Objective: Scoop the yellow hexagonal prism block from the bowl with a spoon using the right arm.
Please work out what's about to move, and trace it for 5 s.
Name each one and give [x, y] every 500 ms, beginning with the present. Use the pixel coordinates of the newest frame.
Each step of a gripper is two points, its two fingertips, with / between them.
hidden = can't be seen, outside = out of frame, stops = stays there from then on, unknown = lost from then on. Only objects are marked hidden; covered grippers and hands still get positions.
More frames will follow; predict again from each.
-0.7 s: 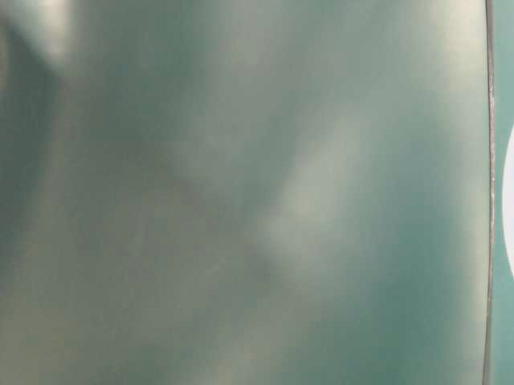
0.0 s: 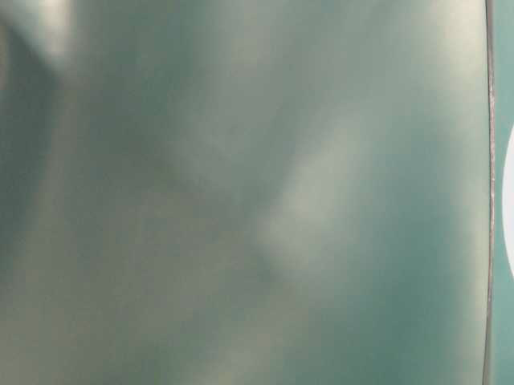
robot's right gripper: outside outside outside outside outside outside outside outside outside outside [402, 48]/[412, 56]

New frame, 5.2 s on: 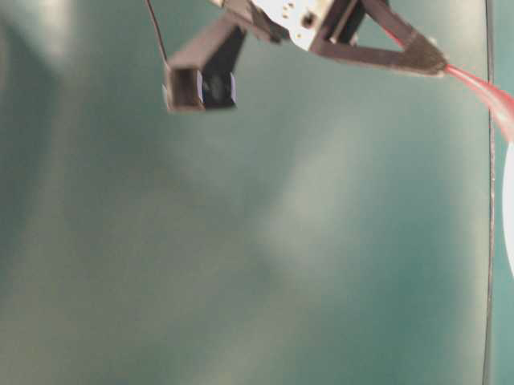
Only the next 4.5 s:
red plastic spoon: [484, 92] [499, 97] [511, 92] [511, 130] [511, 169] [507, 195] [498, 212] [364, 197] [289, 185] [291, 181]
yellow hexagonal prism block: hidden hidden hidden hidden hidden hidden [511, 281] [365, 239] [283, 212] [284, 209]
robot's right gripper: [427, 66]/[434, 70] [465, 96]/[465, 94] [494, 98]/[491, 95] outside [493, 191]/[488, 179] [484, 200]/[480, 187] [452, 200]/[450, 190] [298, 161]/[308, 160] [254, 126]/[268, 129] [253, 120]/[268, 123]

